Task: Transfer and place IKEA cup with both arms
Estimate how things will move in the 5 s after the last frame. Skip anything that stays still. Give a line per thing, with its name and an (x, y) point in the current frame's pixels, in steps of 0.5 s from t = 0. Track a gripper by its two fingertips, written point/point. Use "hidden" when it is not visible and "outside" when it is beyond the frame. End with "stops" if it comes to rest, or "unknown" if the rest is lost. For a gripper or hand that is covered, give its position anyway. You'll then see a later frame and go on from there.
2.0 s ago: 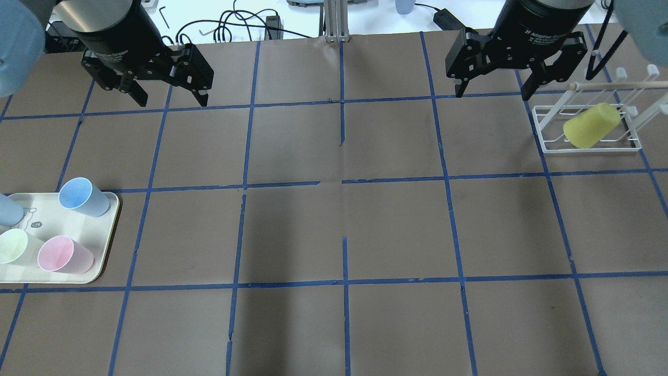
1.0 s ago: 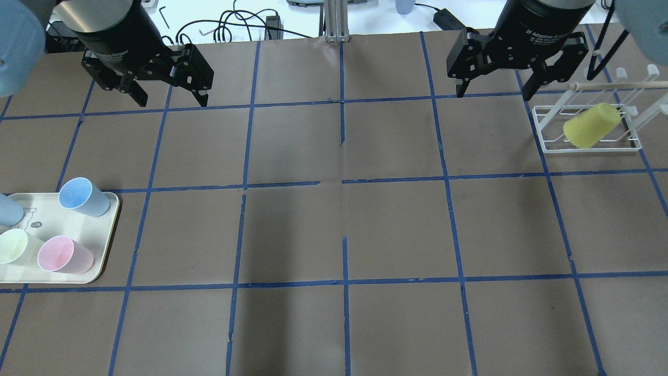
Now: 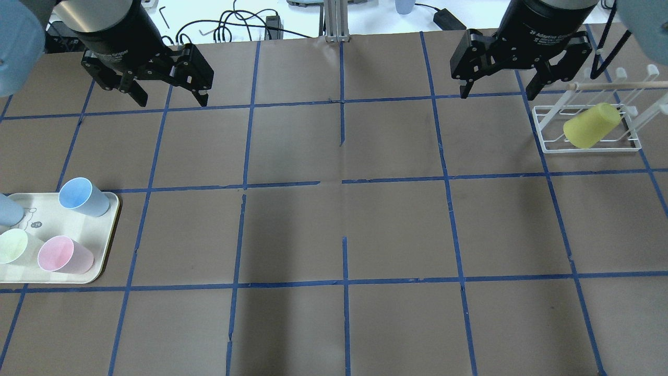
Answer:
robot's right gripper: (466, 94)/(526, 96) (466, 94)/(527, 96) (503, 85)/(563, 84) (618, 77)/outside outside outside outside (651, 115)/(654, 79) (633, 124)/(634, 89) (619, 133)/(621, 98) (611, 133)/(613, 99)

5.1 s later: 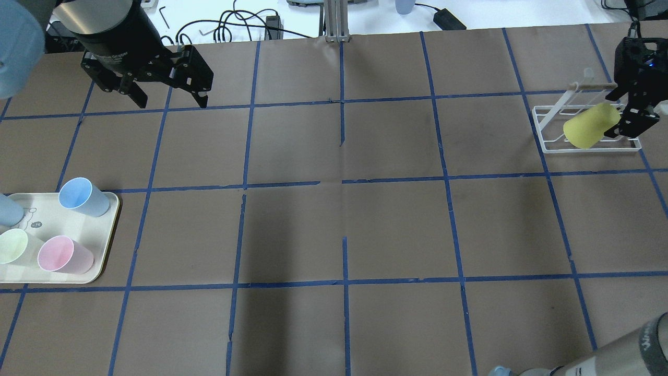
yellow cup: (591, 125) (591, 125) (591, 125) (598, 121) (607, 114) (617, 107) (646, 102) (651, 101) (602, 99) (529, 96) (467, 90)
robot's left gripper: (148, 104)/(203, 103) (148, 104)/(203, 104) (148, 105)/(204, 105) (149, 104)/(204, 104) (149, 103)/(204, 102) (150, 102)/(205, 101) (151, 101)/(206, 100) (157, 101)/(211, 98) (176, 112)/(227, 103) (248, 119)/(279, 90) (307, 110)/(317, 76)
robot's right gripper: (610, 133)/(612, 99) (606, 136)/(608, 103) (602, 136)/(604, 105) (601, 134)/(603, 109) (606, 128)/(608, 105) (630, 114)/(632, 88) (667, 108)/outside outside (620, 107)/(619, 78) (545, 106)/(542, 80) (478, 92)/(476, 70)

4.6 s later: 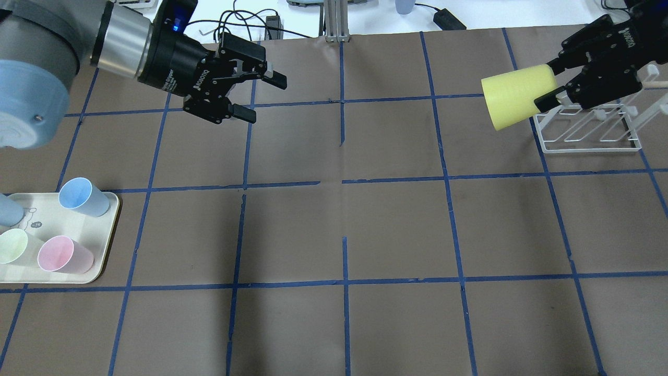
yellow cup: (519, 96) (458, 89) (407, 83) (389, 80) (385, 81) (383, 83) (380, 85) (377, 87) (374, 88) stops
robot's left gripper: (259, 117)/(287, 85) (312, 111)/(319, 78) (349, 130)/(350, 100) (357, 138)/(352, 110) (358, 133)/(348, 102) (363, 130)/(354, 98) (376, 131)/(370, 99) (387, 124)/(385, 107) (388, 115)/(386, 99) (387, 103)/(386, 100) (384, 101)/(383, 98)
robot's right gripper: (535, 104)/(532, 79) (469, 93)/(467, 71) (422, 92)/(421, 71) (402, 92)/(402, 70) (400, 93)/(400, 71) (396, 95)/(396, 73) (392, 97)/(391, 75) (391, 95)/(391, 75) (392, 95)/(392, 74) (394, 95)/(394, 72) (399, 93)/(400, 68)

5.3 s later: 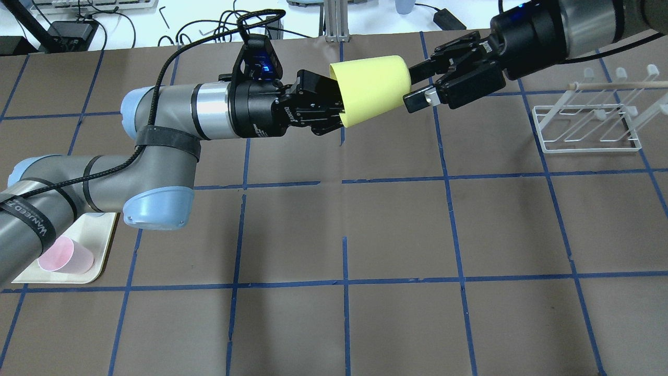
yellow cup: (371, 90) (357, 92) (320, 100) (253, 117) (180, 136) (92, 157) (26, 174) (7, 184) (17, 188) (26, 196) (34, 205)
robot's left gripper: (382, 104)/(382, 102) (369, 106)/(369, 104) (323, 112)/(324, 110) (259, 132)/(261, 131) (173, 146)/(176, 145) (86, 165)/(89, 165) (7, 180)/(10, 180) outside (9, 191)/(10, 191) (19, 198)/(20, 198) (29, 208)/(31, 208)
robot's right gripper: (404, 104)/(406, 80) (430, 138)/(433, 114) (466, 163)/(476, 139) (487, 157)/(510, 137) (493, 146)/(532, 133) (474, 141)/(527, 132) (457, 112)/(515, 110) (465, 106)/(525, 106) stops

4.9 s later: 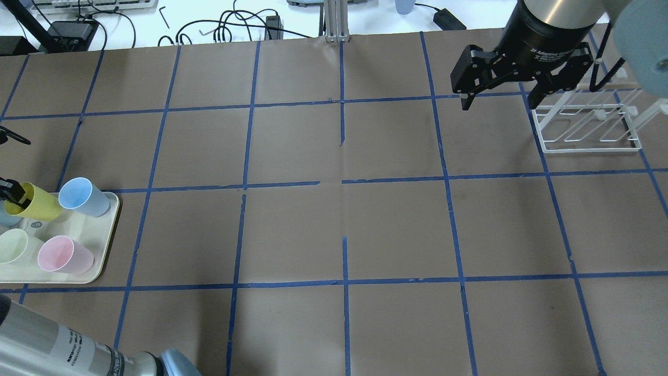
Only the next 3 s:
robot's left gripper: (28, 205)/(29, 206) (31, 211)/(33, 211) (18, 208)/(38, 210) (11, 202)/(33, 204) outside/(19, 180) (21, 125)/(58, 132) (106, 126)/(156, 131)

